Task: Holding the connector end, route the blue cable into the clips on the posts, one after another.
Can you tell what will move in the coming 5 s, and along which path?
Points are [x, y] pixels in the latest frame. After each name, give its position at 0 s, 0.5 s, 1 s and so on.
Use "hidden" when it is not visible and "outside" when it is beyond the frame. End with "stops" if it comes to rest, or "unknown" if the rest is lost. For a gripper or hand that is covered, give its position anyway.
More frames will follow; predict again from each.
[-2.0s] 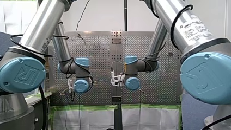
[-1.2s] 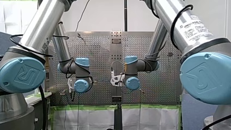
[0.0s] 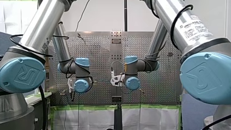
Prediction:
thin blue cable: [79, 102] [79, 102] [79, 102] [79, 102] [79, 102] [79, 102] [79, 102] [74, 104] [72, 105] [76, 100] [75, 95]
robot's left gripper: [91, 79] [91, 79] [91, 79] [91, 79] [91, 79] [91, 79] [91, 79] [83, 86] [82, 90] [86, 85] [82, 79]
robot's right gripper: [123, 77] [123, 77] [123, 77] [123, 77] [123, 77] [123, 77] [123, 77] [119, 81] [119, 83] [122, 73] [117, 62]

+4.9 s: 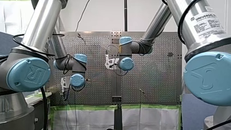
thin blue cable: [75, 96] [73, 92] [71, 87] [70, 84] [68, 81] [67, 79] [67, 77] stops
robot's left gripper: [83, 80] [82, 72] [81, 61] [79, 47] [78, 46] [76, 39] [74, 35] [73, 33] [73, 33] [72, 35] [73, 36]
robot's right gripper: [117, 63] [113, 62] [108, 59] [104, 55] [102, 42] [102, 40] [100, 37] [98, 34] [97, 35] stops

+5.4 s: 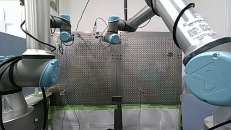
thin blue cable: [66, 77] [68, 77] [69, 78] [68, 78] [66, 78] [67, 78] [68, 78] [69, 77] [72, 77] [74, 77] [74, 76]
robot's left gripper: [72, 36] [73, 38] [73, 37] [73, 39] [73, 39] [71, 40] [70, 39] [71, 39] [74, 39] [75, 34] [76, 33]
robot's right gripper: [98, 35] [100, 35] [102, 37] [105, 37] stops

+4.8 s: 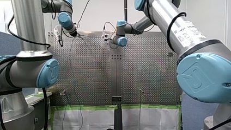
robot's left gripper: [75, 33] [77, 34] [77, 35] [77, 35] [82, 34] [83, 36] [86, 35] stops
robot's right gripper: [106, 37] [106, 37] [106, 37] [106, 37] [103, 37] stops

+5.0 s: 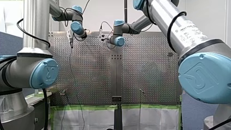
thin blue cable: [74, 77] [74, 77] [71, 76] [70, 75] [69, 73] [70, 70] [68, 66] [67, 62] [67, 58] [69, 52] [70, 47]
robot's left gripper: [86, 35] [86, 35] [86, 39] [92, 46] [96, 52] [102, 58] [107, 65] [109, 68] [112, 73] [115, 81] [118, 87]
robot's right gripper: [103, 37] [103, 37] [104, 40] [108, 49] [114, 57] [118, 64] [122, 70] [127, 75] [130, 79] [134, 86] [140, 90]

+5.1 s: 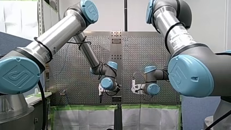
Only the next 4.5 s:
thin blue cable: [70, 46] [75, 43] [81, 44] [85, 45] [86, 46] [88, 48] [88, 48] [89, 49] [90, 50] [91, 51]
robot's left gripper: [119, 88] [121, 88] [128, 93] [133, 94] [134, 95] [134, 94] [132, 93] [132, 97] [134, 96] [135, 98]
robot's right gripper: [140, 89] [145, 92] [152, 93] [155, 94] [154, 94] [155, 93] [156, 98] stops

